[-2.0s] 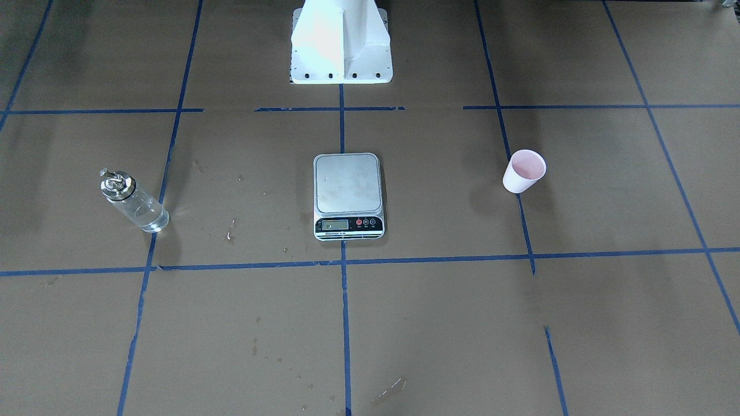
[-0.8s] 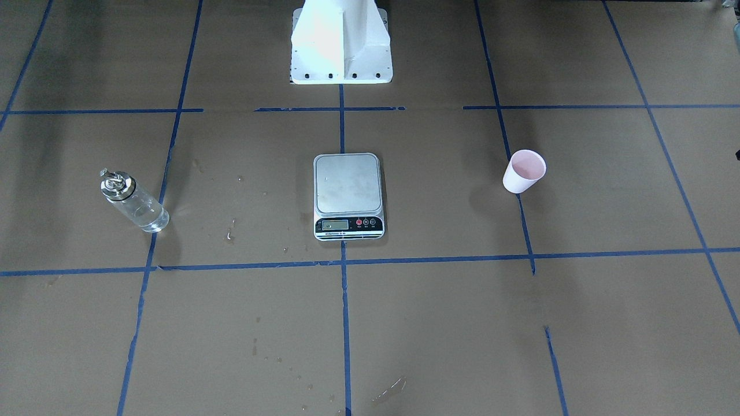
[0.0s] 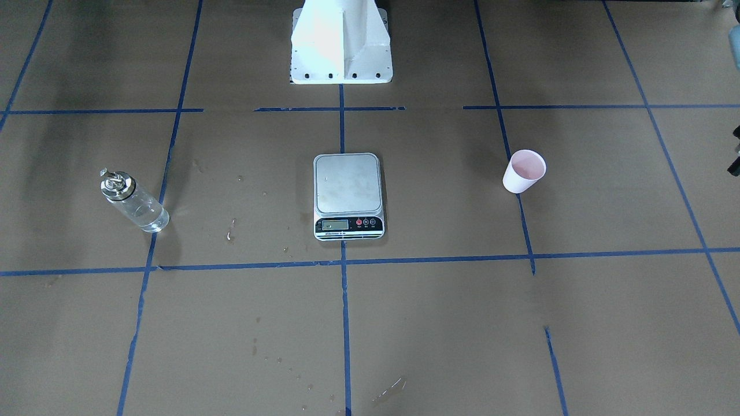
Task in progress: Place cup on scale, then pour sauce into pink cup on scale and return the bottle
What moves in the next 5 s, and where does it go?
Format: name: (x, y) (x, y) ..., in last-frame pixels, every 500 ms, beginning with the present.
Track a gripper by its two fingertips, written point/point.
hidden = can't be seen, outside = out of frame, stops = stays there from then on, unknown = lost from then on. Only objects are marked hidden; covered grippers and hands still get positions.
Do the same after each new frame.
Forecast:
pink cup: (524, 171) (524, 171) (524, 171) (522, 171) (510, 169) (499, 167) (485, 165) (434, 168) (383, 170) (344, 172) (345, 172)
robot's left gripper: outside/(736, 179) (678, 217)/(626, 198) (612, 184)/(576, 178) (567, 170)/(542, 168) (551, 167)/(529, 165) (538, 167)/(537, 167) (503, 162)/(502, 162) (408, 156)/(407, 156) (366, 166)/(364, 166) (362, 169)/(360, 169) (375, 167)/(353, 165)

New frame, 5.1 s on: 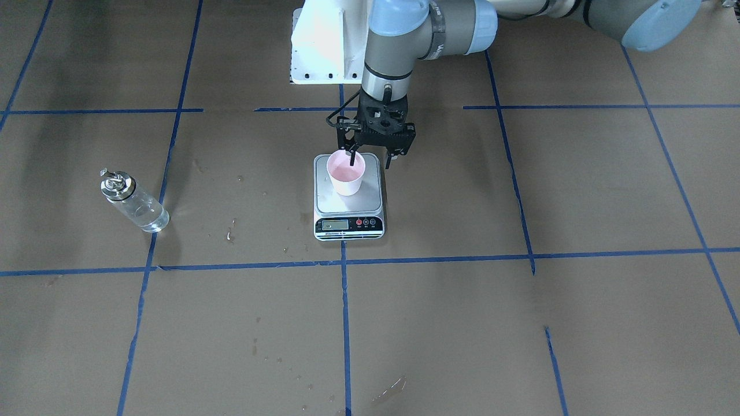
robot's left gripper: (385, 166)/(354, 163) (526, 168)/(476, 154) outside/(716, 153) outside outside outside stops
robot's right gripper: outside outside (53, 135)/(4, 147) (125, 115)/(77, 124) (128, 124)/(84, 137) (133, 156)/(91, 168) (147, 175)/(104, 186) (158, 188)/(115, 199) (165, 196)/(121, 208) (164, 200)/(118, 211) (160, 203)/(115, 213)

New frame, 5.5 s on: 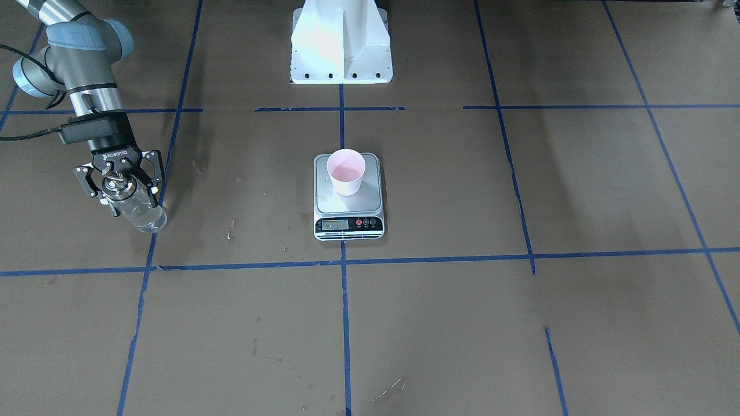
clear bottle with metal spout: (135, 202) (144, 199) (169, 197) (217, 182) (264, 168) (266, 173) (267, 179) (269, 184) (266, 184) stops
robot's right gripper: (154, 208)/(120, 216) (158, 200)/(121, 210) (192, 210)/(157, 218) (261, 192)/(239, 190) (275, 177)/(266, 168) (269, 182)/(262, 171) (268, 191)/(261, 180) (277, 197)/(275, 186) (271, 197)/(274, 185) stops

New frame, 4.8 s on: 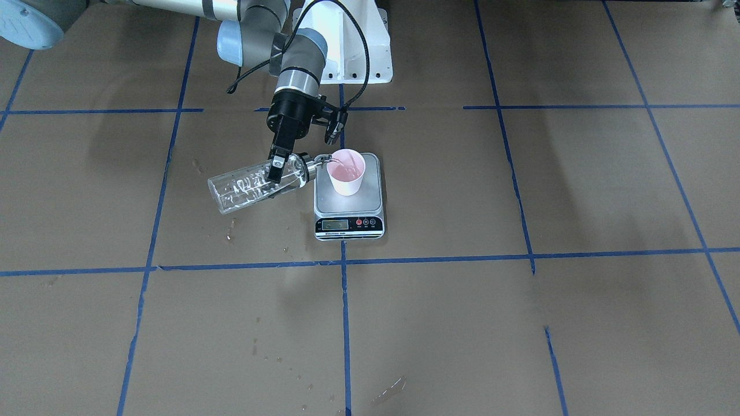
clear bottle with metal spout: (261, 184) (261, 184) (261, 184) (261, 184) (263, 184) (271, 181) (283, 169) (282, 160) (233, 165) (183, 170) (166, 173)
robot's right gripper: (267, 197)/(271, 184) (267, 197)/(271, 184) (267, 197)/(271, 184) (267, 197)/(271, 184) (268, 197)/(271, 183) (283, 195)/(273, 184) (304, 188)/(280, 183) (306, 168)/(272, 172) (264, 173)/(231, 178) (199, 180)/(166, 181) (169, 185)/(136, 185)

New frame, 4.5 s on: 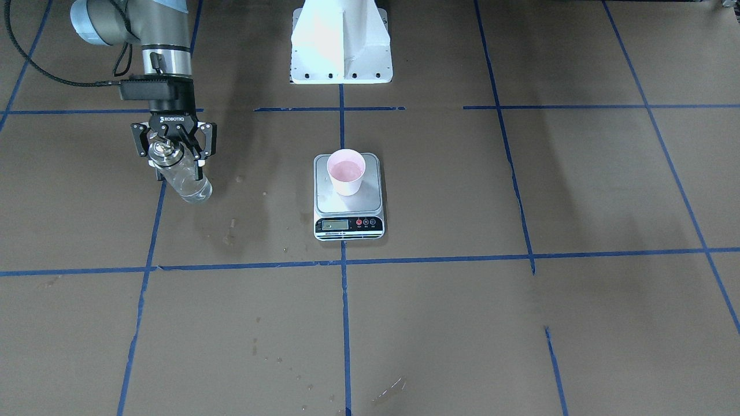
clear bottle with metal spout: (180, 170) (165, 173) (155, 176) (158, 176) stops
robot's right gripper: (197, 181)/(164, 181) (168, 185)/(135, 185) (172, 186)/(140, 186) (174, 188)/(142, 187) (177, 187)/(146, 187) (180, 186)/(149, 186) (186, 182)/(142, 182) (185, 181)/(140, 182) (181, 178)/(136, 178) (187, 166)/(143, 168) (156, 156)/(112, 160)

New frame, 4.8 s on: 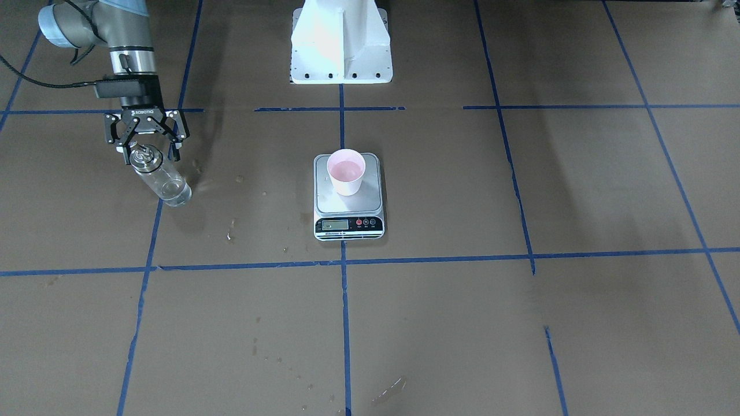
robot's right gripper: (175, 161)/(132, 164) (122, 151)/(77, 158) (18, 164)/outside outside outside outside outside outside stops

